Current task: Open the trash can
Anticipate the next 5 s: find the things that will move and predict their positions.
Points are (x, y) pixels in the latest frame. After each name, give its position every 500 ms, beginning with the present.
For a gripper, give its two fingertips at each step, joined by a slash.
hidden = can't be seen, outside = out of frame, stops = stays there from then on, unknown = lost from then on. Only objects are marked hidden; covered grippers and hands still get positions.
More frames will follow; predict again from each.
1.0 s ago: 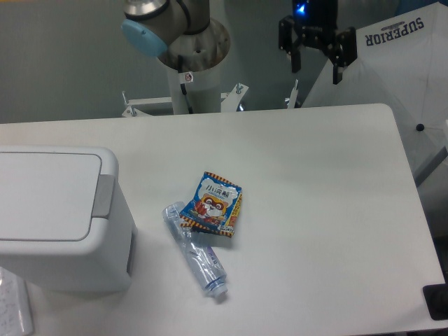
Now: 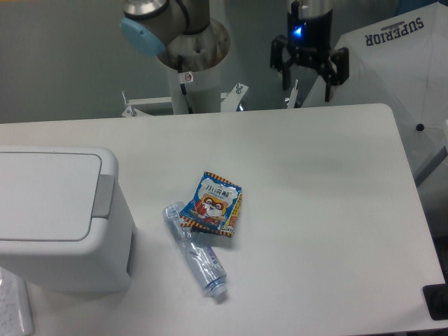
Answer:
white trash can lid: (46, 196) (46, 196) (46, 196) (46, 196) (46, 196) (46, 196) (46, 196) (46, 196) (46, 196) (36, 180) (2, 126)
gripper: (327, 100)/(288, 89) (302, 125)/(261, 118) (284, 153)/(243, 149) (287, 208)/(244, 211) (288, 221)/(244, 226) (244, 231)/(194, 230) (197, 216)/(143, 212) (161, 206)/(106, 198) (162, 206)/(108, 198) (163, 208)/(110, 200) (163, 210)/(110, 202)

